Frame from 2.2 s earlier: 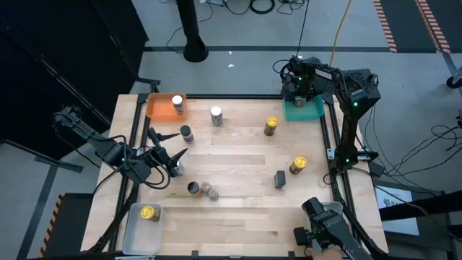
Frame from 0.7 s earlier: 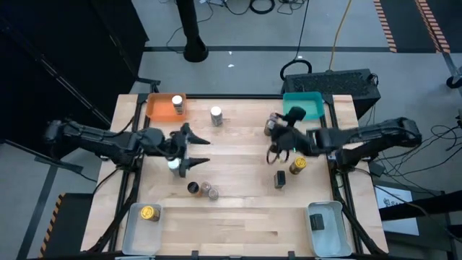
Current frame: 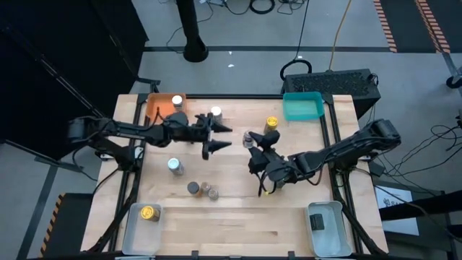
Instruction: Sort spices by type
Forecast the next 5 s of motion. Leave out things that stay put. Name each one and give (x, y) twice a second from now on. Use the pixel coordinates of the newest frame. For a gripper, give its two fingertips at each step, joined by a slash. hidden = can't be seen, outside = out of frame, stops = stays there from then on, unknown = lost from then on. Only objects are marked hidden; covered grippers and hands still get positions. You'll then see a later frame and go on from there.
small silver-capped spice jar: (248, 140) (245, 141) (245, 140) (245, 140) (243, 130) (238, 139) (238, 153) (239, 155) (239, 152) hidden hidden
robot's left gripper: (233, 130)/(232, 143) (243, 135)/(240, 148) (253, 136)/(250, 149) (252, 139)/(251, 148) (251, 131)/(249, 140) (243, 134)/(241, 144) (246, 154)/(242, 164) (247, 152)/(243, 163) (247, 148)/(243, 161) (215, 110)/(217, 124) (207, 115)/(209, 129)
robot's right gripper: (247, 142)/(250, 133) (244, 142)/(246, 134) (244, 142)/(246, 134) (244, 142)/(246, 134) (244, 142)/(250, 131) (245, 145)/(253, 131) (237, 160)/(240, 143) (237, 158)/(239, 147) (238, 154)/(239, 146) (283, 93)/(290, 92) (291, 101)/(297, 101)

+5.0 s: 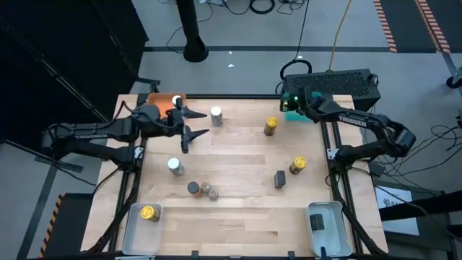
robot's left gripper: (207, 115)/(209, 129) (208, 114)/(210, 128) (208, 115)/(210, 129) (208, 115)/(210, 129) (208, 115)/(210, 129) (208, 115)/(210, 129) (202, 132)/(204, 144) (199, 153)/(200, 165) (178, 146)/(180, 158) (179, 128)/(179, 137) (183, 123)/(183, 134)
robot's right gripper: (291, 101)/(297, 101) (293, 100)/(300, 100) (289, 102)/(295, 103) (288, 105)/(295, 105) (287, 105)/(295, 106) (285, 104)/(295, 104) (266, 110)/(273, 105) (261, 135)/(265, 126) (264, 132)/(268, 122) stops

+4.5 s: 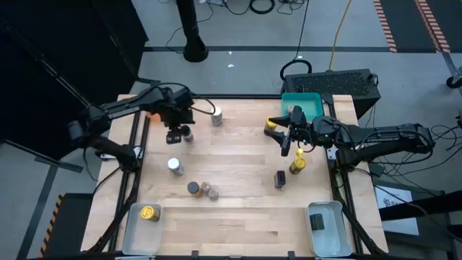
black-capped purple spice jar: (187, 134) (187, 134) (187, 135) (197, 136) (209, 136) (222, 140) (237, 154) (252, 168) (266, 177) (295, 193) (313, 202)
robot's left gripper: (179, 127)/(180, 136) (183, 123)/(184, 134) (185, 126)/(185, 139) (186, 128)/(186, 140) (186, 128)/(186, 136) (225, 136)/(222, 148) (249, 154)/(247, 166) (258, 165)/(257, 178) (259, 164)/(260, 180) (260, 167)/(260, 184) (277, 180)/(276, 199)
robot's right gripper: (264, 130)/(268, 120) (264, 130)/(268, 120) (264, 130)/(268, 120) (264, 130)/(268, 120) (265, 130)/(269, 120) (268, 150)/(271, 139) (265, 165)/(268, 152) (269, 179)/(269, 166) (275, 175)/(274, 167) (297, 196)/(295, 187) (303, 206)/(301, 197)

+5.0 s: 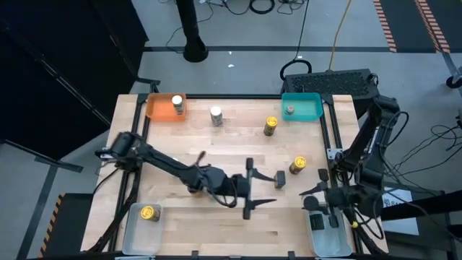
black-capped purple spice jar: (313, 202) (311, 194) (307, 189) (301, 187) (297, 184) (296, 184) (294, 179) (280, 177) stops
robot's left gripper: (277, 180)/(276, 199) (297, 179)/(297, 197) (299, 179)/(298, 197) (300, 176)/(299, 194) (300, 174)/(299, 191) (300, 178)/(299, 190) (299, 174)/(299, 185) (282, 173)/(283, 182) stops
robot's right gripper: (303, 206)/(301, 197) (300, 196)/(300, 187) (296, 191)/(297, 182) (292, 188)/(293, 179) (289, 186)/(290, 176) (288, 186)/(289, 177) (290, 193)/(292, 171) (297, 190)/(298, 168) (291, 187)/(292, 166) (284, 187)/(285, 167) (282, 183)/(282, 170)

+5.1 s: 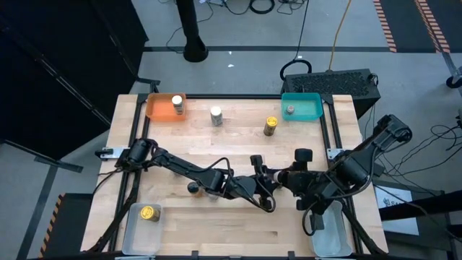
black-capped purple spice jar: (276, 176) (308, 188) (341, 225) (341, 223) (338, 216) (336, 217) (333, 215) (330, 213) stops
robot's left gripper: (281, 171)/(283, 181) (278, 169)/(281, 186) (278, 165)/(283, 183) (279, 163)/(285, 182) (279, 161)/(286, 179) (279, 160)/(286, 178) (279, 160)/(286, 178) (279, 160)/(286, 178) (279, 160)/(286, 178) (278, 161)/(285, 179) (262, 180)/(263, 200)
robot's right gripper: (282, 182)/(282, 171) (310, 193)/(308, 182) (346, 228)/(343, 217) (351, 227)/(347, 216) (347, 220)/(341, 210) (344, 222)/(337, 212) (339, 219)/(333, 210) (334, 215)/(329, 207) (336, 218)/(329, 200) (338, 212)/(333, 191) (301, 191)/(304, 169)

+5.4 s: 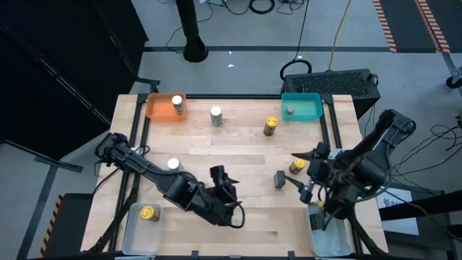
white-capped spice jar: (175, 167) (175, 167) (175, 167) hidden hidden (175, 167) (175, 167) (173, 153) (169, 130) (165, 106) (164, 98)
robot's left gripper: (238, 181)/(241, 200) (204, 186)/(205, 203) (197, 175)/(196, 192) (185, 157)/(186, 173) (174, 153)/(176, 170) (170, 153)/(171, 168) (174, 155)/(175, 169) (176, 158)/(176, 170) (178, 148)/(179, 158) (161, 98)/(170, 104) (155, 91)/(164, 93)
robot's right gripper: (284, 175)/(292, 155) (277, 175)/(286, 157) (273, 166)/(284, 149) (270, 147)/(282, 132) (269, 153)/(280, 137) (269, 153)/(280, 137) (269, 153)/(280, 137) (269, 153)/(280, 137) (269, 153)/(279, 137) (268, 147)/(278, 132) (265, 143)/(275, 127)

